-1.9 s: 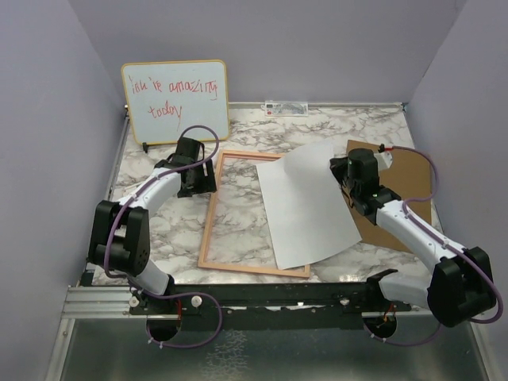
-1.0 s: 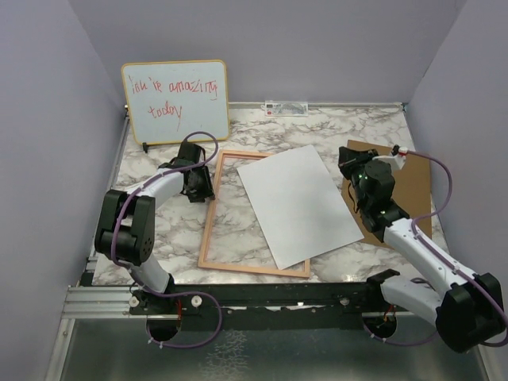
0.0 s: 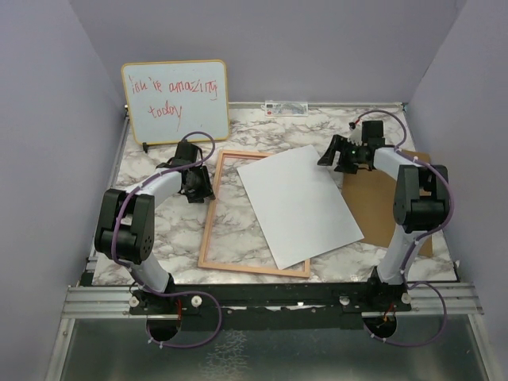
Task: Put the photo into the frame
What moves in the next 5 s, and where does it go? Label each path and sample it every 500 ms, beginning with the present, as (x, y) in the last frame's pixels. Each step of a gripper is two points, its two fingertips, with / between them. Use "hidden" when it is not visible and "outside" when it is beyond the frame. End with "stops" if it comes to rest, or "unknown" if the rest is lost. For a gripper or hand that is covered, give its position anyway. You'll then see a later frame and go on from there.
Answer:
white photo sheet: (298, 205) (296, 205) (293, 199) (288, 198) (267, 200) (259, 204) (259, 206) (257, 208) stops
robot's right gripper: (318, 164)/(333, 170) (313, 178)/(323, 183) (317, 200)/(317, 200) (313, 192)/(314, 192) (287, 200)/(287, 200) (284, 206)/(284, 206) (286, 212)/(286, 213) (283, 216)/(283, 216) (283, 217)/(284, 218) (275, 207)/(290, 215) (295, 201)/(316, 209)

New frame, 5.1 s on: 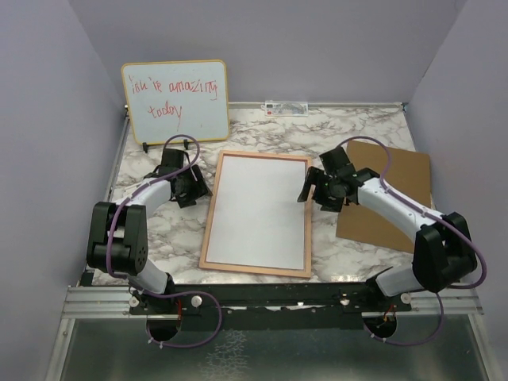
white photo sheet: (259, 211) (251, 208) (246, 207) stops
wooden picture frame: (260, 212) (251, 209) (246, 208) stops
brown backing board: (386, 196) (386, 196) (386, 196) (386, 196) (386, 196) (385, 195) (385, 195) (380, 193) (374, 189) (373, 189) (368, 188)
robot's left gripper: (197, 202)/(212, 194) (197, 191)/(214, 183) (195, 180)/(216, 170) (242, 184)/(261, 178) (291, 190)/(311, 187) (305, 191)/(324, 187) (313, 196)/(333, 191) (316, 196)/(336, 191) (316, 195)/(337, 191) (317, 195)/(337, 192) (321, 197)/(336, 195)
robot's right gripper: (300, 200)/(321, 208) (289, 208)/(309, 216) (285, 179)/(306, 186) (387, 181)/(406, 201) (410, 209)/(427, 230) (416, 211)/(436, 232) (412, 206)/(432, 227) (408, 198)/(426, 219) (405, 202)/(422, 223) (401, 205)/(418, 226) (395, 203)/(409, 225)

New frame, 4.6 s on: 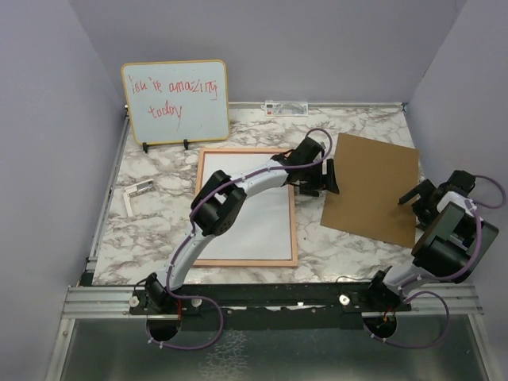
brown backing board: (373, 189) (366, 187) (358, 185) (344, 184) (324, 186) (316, 189) (316, 190) (318, 188) (323, 181) (314, 149) (317, 135)
robot's left gripper: (318, 195)/(336, 193) (321, 197)/(335, 195) (310, 196)/(326, 195) (299, 190)/(315, 189) (275, 200)/(291, 199) (266, 204)/(286, 203) (268, 212)/(284, 211) (277, 208)/(285, 204) (292, 196)/(292, 196) (289, 161)/(289, 161) (292, 145)/(292, 144)
robot's right gripper: (399, 204)/(416, 225) (394, 203)/(408, 224) (385, 202)/(396, 223) (370, 201)/(381, 221) (352, 202)/(363, 221) (346, 208)/(357, 226) (346, 209)/(357, 227) (348, 209)/(359, 227) (346, 212)/(356, 229) (358, 153)/(377, 159) (298, 175)/(317, 153)

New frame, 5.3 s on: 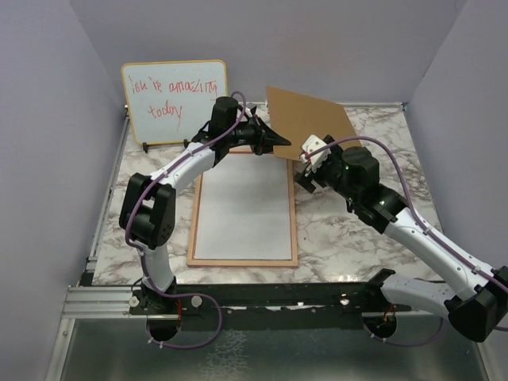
brown backing board: (314, 132) (317, 131) (325, 131) (334, 134) (338, 145) (342, 152) (347, 155) (363, 152) (359, 138) (328, 123) (275, 145)
robot's left gripper: (290, 143)/(290, 142) (289, 142)/(289, 142) (289, 134)/(293, 120) (285, 127)/(292, 113) (267, 156)/(281, 141) (279, 187)/(292, 168) (302, 183)/(307, 168) (314, 158)/(314, 157) (319, 133)/(319, 133) (291, 116)/(291, 116) (247, 137)/(247, 136)
robot's right gripper: (297, 171)/(316, 147) (309, 155)/(312, 152) (319, 147)/(320, 146) (340, 135)/(340, 135) (358, 142)/(358, 142) (363, 151)/(363, 151) (367, 156)/(367, 156) (383, 162)/(384, 163) (388, 176)/(398, 191) (365, 185)/(382, 197) (302, 160)/(327, 168)

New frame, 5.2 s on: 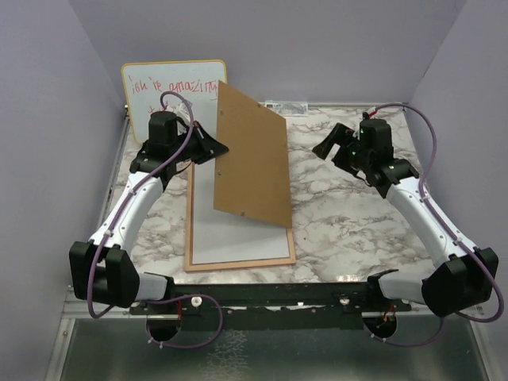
brown backing board: (252, 157) (236, 182) (240, 195) (241, 197) (240, 198) (240, 196) (240, 196) (240, 200) (240, 205) stops
robot's left gripper: (228, 148)/(229, 148) (208, 173)/(208, 173) (211, 185)/(211, 185) (209, 186)/(209, 186) (208, 190)/(208, 190) (207, 186)/(207, 186) (209, 188)/(209, 188) (203, 200)/(211, 193) (196, 207)/(211, 196) (193, 203)/(211, 191) (189, 209)/(208, 198)
robot's right gripper: (313, 150)/(333, 161) (305, 176)/(320, 187) (301, 186)/(316, 197) (299, 189)/(313, 200) (298, 193)/(312, 203) (298, 196)/(312, 206) (297, 196)/(311, 206) (297, 195)/(310, 206) (296, 198)/(308, 207) (289, 200)/(300, 208) (288, 200)/(299, 208)

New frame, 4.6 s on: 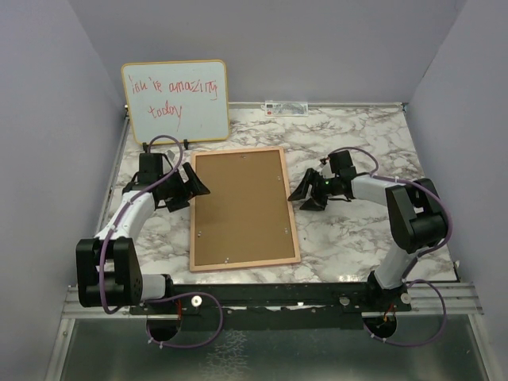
wooden picture frame: (242, 208) (242, 208) (242, 208) (242, 208) (242, 208) (242, 208) (243, 208) (243, 208) (244, 208) (249, 208) (258, 209)
brown backing board: (242, 207) (242, 207) (242, 207) (242, 207) (242, 207) (242, 207) (243, 207) (243, 207) (244, 207) (249, 207) (258, 208)
robot's left gripper: (191, 203)/(209, 191) (186, 213)/(205, 202) (187, 221)/(199, 213) (191, 219)/(193, 218) (191, 218)/(192, 217) (191, 218)/(193, 217) (191, 218)/(193, 217) (191, 218)/(193, 217) (192, 216)/(193, 215) (196, 218)/(197, 216) (211, 226)/(212, 225)
robot's right gripper: (289, 200)/(300, 208) (287, 201)/(299, 208) (254, 211)/(265, 209) (219, 260)/(225, 255) (216, 261)/(221, 257) (227, 262)/(232, 258) (229, 263)/(236, 258) (221, 267)/(228, 261) (212, 267)/(221, 260) (218, 256)/(228, 252) (246, 255)/(259, 255)

